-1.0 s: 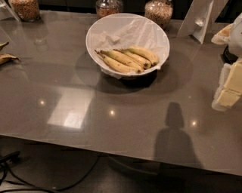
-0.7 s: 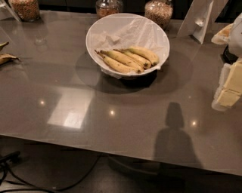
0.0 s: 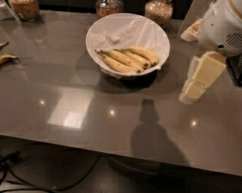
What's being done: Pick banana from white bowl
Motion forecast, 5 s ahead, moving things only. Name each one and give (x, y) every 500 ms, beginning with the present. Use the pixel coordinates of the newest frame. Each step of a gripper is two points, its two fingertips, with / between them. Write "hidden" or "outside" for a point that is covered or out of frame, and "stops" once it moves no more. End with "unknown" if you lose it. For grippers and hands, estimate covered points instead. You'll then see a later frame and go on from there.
robot gripper with cream fingers: (185, 101)/(182, 37) (168, 94)/(168, 32) (153, 87)/(156, 31) (139, 81)/(144, 32) (125, 74)/(132, 33) (121, 60)/(126, 40) (117, 56)/(121, 45) (113, 63)/(118, 46) (111, 66)/(117, 47) (115, 67)/(121, 49) (116, 69)/(122, 52)

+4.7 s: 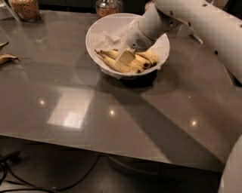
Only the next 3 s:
yellow banana: (116, 64) (116, 64) (116, 64) (115, 64) (116, 64) (116, 62) (118, 57)
robot gripper with cream fingers: (116, 68)/(122, 50) (116, 70)/(122, 53) (115, 72)/(123, 57) (116, 72)/(121, 61) (116, 71)/(121, 61) (116, 68)/(120, 59) (117, 63)/(122, 54)

